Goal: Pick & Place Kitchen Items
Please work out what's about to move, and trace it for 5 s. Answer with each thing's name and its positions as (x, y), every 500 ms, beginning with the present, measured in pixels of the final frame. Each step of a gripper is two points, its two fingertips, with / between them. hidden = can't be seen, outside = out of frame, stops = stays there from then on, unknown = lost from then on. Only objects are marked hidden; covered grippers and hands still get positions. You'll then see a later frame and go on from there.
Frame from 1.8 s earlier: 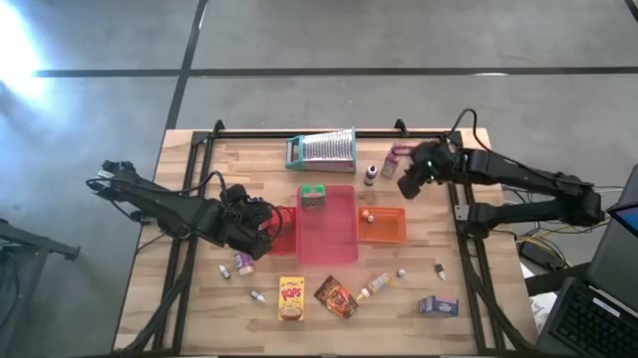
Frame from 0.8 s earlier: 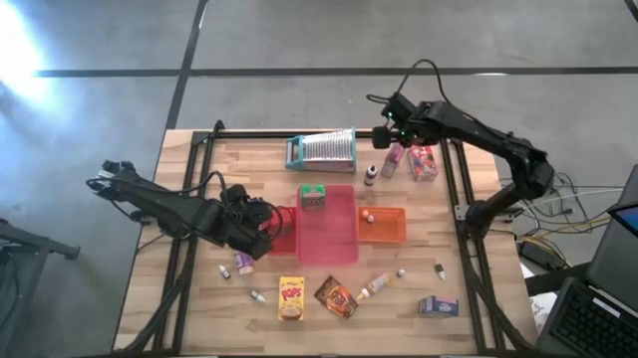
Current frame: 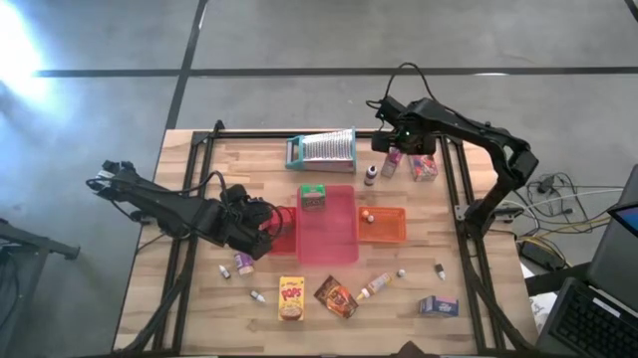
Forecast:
purple snack box: (393, 160) (395, 161) (397, 162) (398, 162) (400, 161) (403, 151) (403, 147) (386, 162) (366, 178) (350, 187) (342, 190)
robot's right gripper: (388, 153)/(407, 154) (390, 156)/(406, 157) (392, 158)/(406, 159) (394, 158)/(402, 158) (395, 158)/(402, 157) (401, 149)/(407, 148) (409, 144)/(414, 142) (389, 164)/(392, 159) (371, 182)/(373, 176) (353, 191)/(353, 185) (344, 194)/(344, 187)

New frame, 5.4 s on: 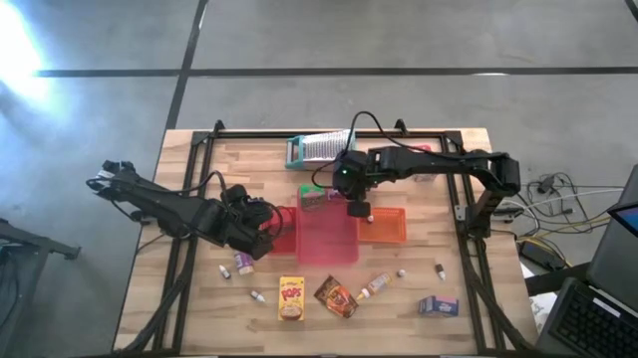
robot's right gripper: (345, 193)/(344, 188) (344, 197)/(344, 192) (345, 198)/(345, 188) (345, 198)/(345, 184) (347, 195)/(348, 182) (378, 204)/(378, 194) (401, 193)/(402, 191) (412, 193)/(412, 190) (422, 186)/(424, 182) (413, 184)/(414, 183) (406, 196)/(406, 196)

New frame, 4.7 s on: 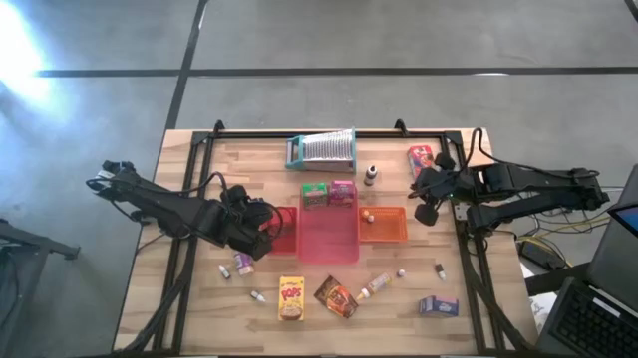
robot's right gripper: (411, 188)/(411, 187) (403, 210)/(403, 210) (407, 238)/(407, 238) (420, 254)/(420, 254) (410, 269)/(411, 261) (406, 278)/(406, 264) (404, 278)/(404, 265) (403, 280)/(404, 267) (401, 279)/(401, 268) (401, 276)/(402, 269) (402, 273)/(403, 269)

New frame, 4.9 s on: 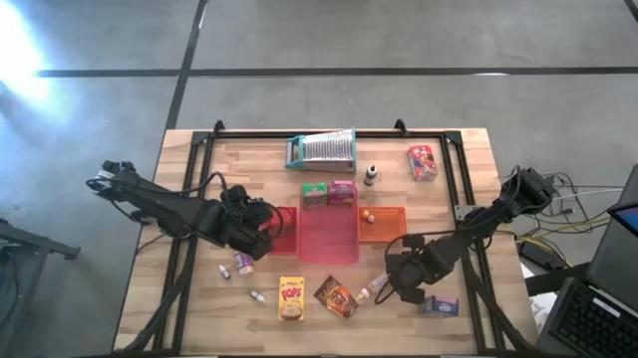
robot's right gripper: (403, 274)/(403, 269) (401, 276)/(401, 269) (400, 276)/(401, 270) (400, 275)/(400, 270) (400, 275)/(400, 271) (398, 270)/(398, 266) (386, 236)/(387, 232) (382, 222)/(382, 218) (378, 217)/(379, 214) stops

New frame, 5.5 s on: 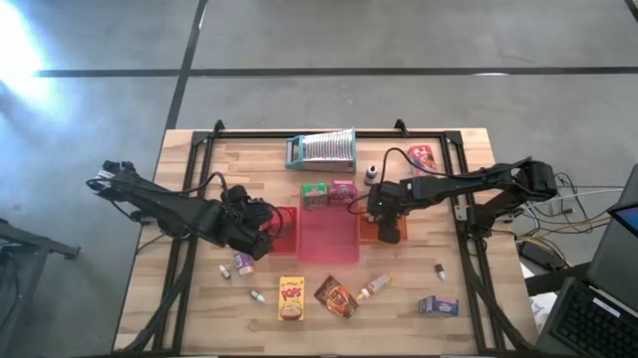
robot's right gripper: (376, 224)/(377, 215) (386, 220)/(387, 211) (389, 209)/(389, 205) (389, 204)/(389, 204) (386, 183)/(386, 183) (394, 162)/(394, 162) (430, 145)/(430, 145) (415, 157)/(419, 151) (414, 152)/(425, 143) (413, 149)/(429, 139) (402, 157)/(417, 144)

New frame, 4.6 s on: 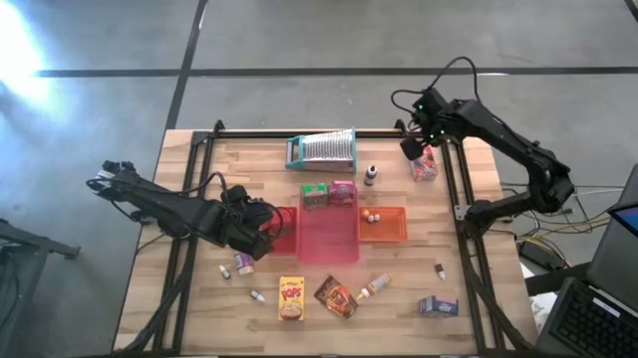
robot's right gripper: (411, 149)/(428, 139) (403, 158)/(417, 145) (393, 197)/(396, 182) (383, 250)/(381, 235) (374, 286)/(371, 275) (362, 306)/(360, 298) (357, 316)/(353, 307) (351, 312)/(348, 302) (349, 307)/(348, 304) (352, 309)/(352, 309) (359, 309)/(359, 309)

